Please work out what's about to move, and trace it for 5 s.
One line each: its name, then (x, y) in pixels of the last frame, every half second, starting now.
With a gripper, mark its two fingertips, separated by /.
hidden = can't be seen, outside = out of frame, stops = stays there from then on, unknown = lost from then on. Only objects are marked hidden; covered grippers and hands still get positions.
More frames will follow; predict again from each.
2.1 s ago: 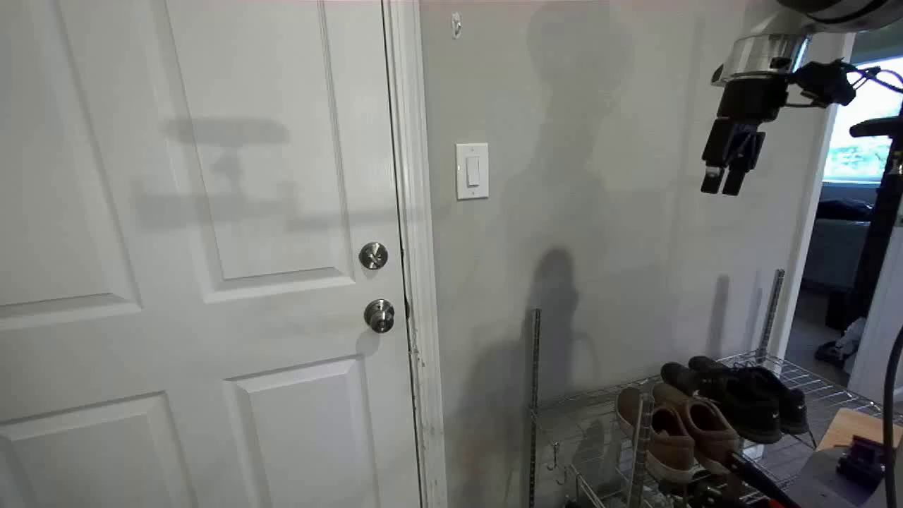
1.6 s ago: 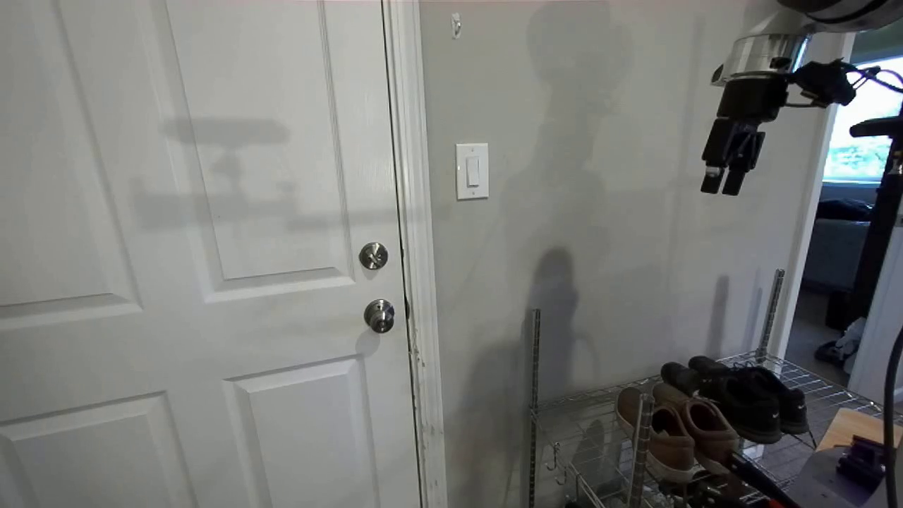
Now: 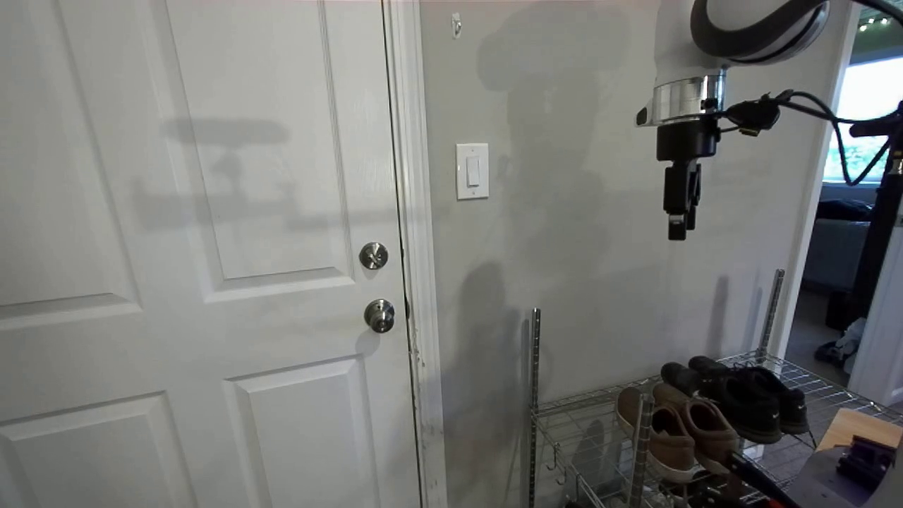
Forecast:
gripper: (688, 229)/(678, 239) (677, 207)/(662, 214) (673, 210)/(654, 216) (676, 246)/(657, 254) (658, 253)/(637, 262) (644, 246)/(621, 255) (638, 241)/(615, 249) stops

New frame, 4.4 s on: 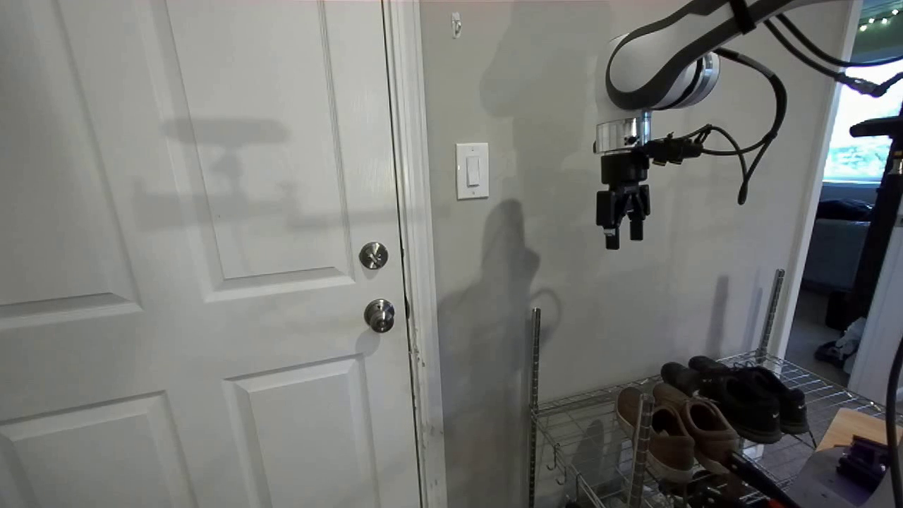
gripper: (638, 240)/(614, 249) (638, 240)/(614, 249) (638, 240)/(614, 249) (638, 240)/(614, 249) (638, 240)/(614, 249) (637, 242)/(614, 251) (637, 240)/(613, 249) (616, 228)/(594, 238) (593, 213)/(573, 225) (582, 202)/(563, 216) (582, 190)/(563, 207)

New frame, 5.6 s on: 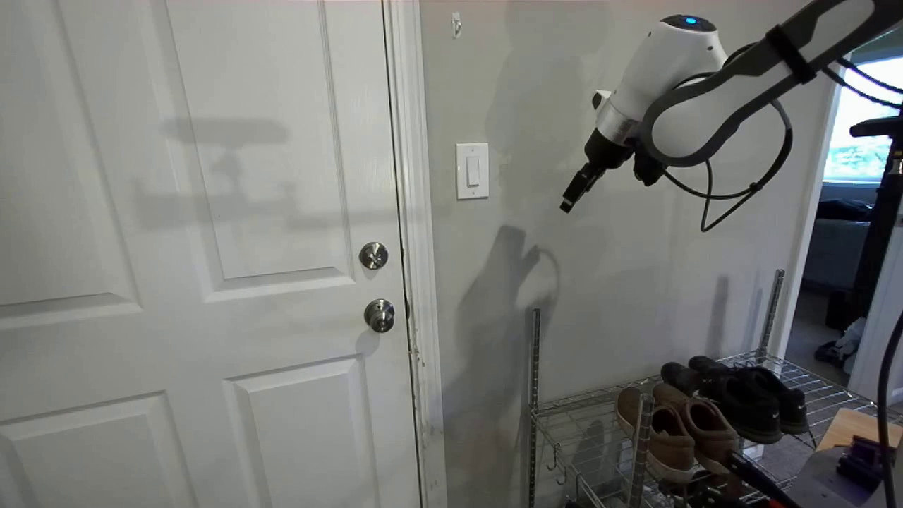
gripper: (584, 190)/(566, 209) (584, 190)/(565, 208) (565, 155)/(548, 178) (565, 141)/(547, 165) (564, 141)/(546, 165) (560, 140)/(542, 164) (564, 138)/(545, 161) (564, 139)/(546, 161) (559, 155)/(542, 178) (541, 169)/(526, 193) (519, 159)/(504, 183)

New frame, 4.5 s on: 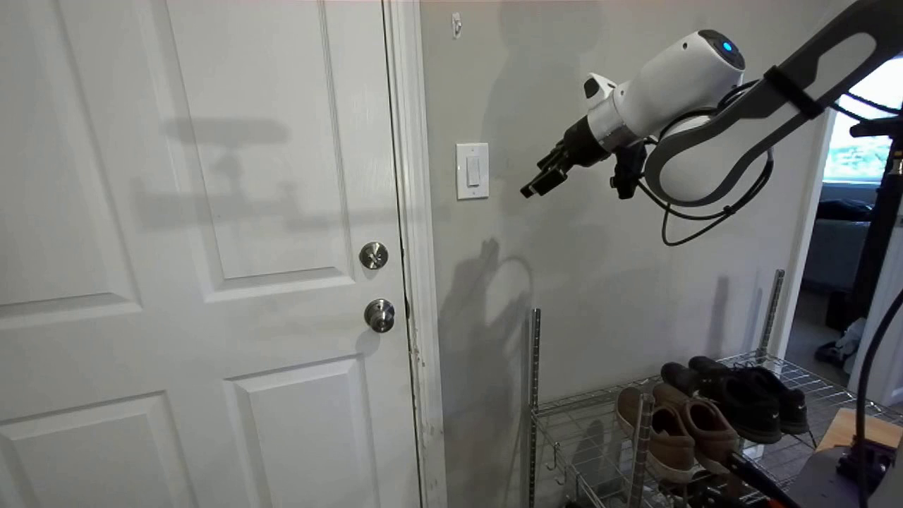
gripper: (540, 169)/(524, 193) (518, 159)/(503, 183) (517, 160)/(501, 184) (506, 117)/(491, 144) (502, 82)/(486, 111) (504, 83)/(488, 111) (514, 92)/(497, 118) (512, 114)/(497, 141) (513, 136)/(499, 163) (514, 143)/(501, 170) (507, 150)/(494, 175)

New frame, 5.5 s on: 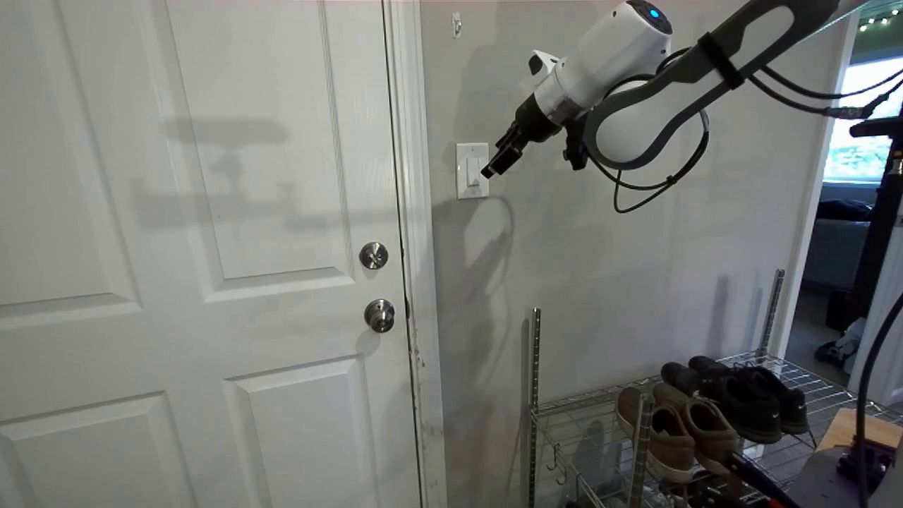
gripper: (499, 149)/(486, 174) (498, 150)/(485, 174) (499, 152)/(485, 177) (498, 175)/(486, 199) (485, 191)/(476, 216) (478, 187)/(470, 213) (479, 185)/(470, 210) (478, 190)/(469, 215) (476, 187)/(466, 212) (471, 182)/(462, 207) (467, 183)/(458, 207)

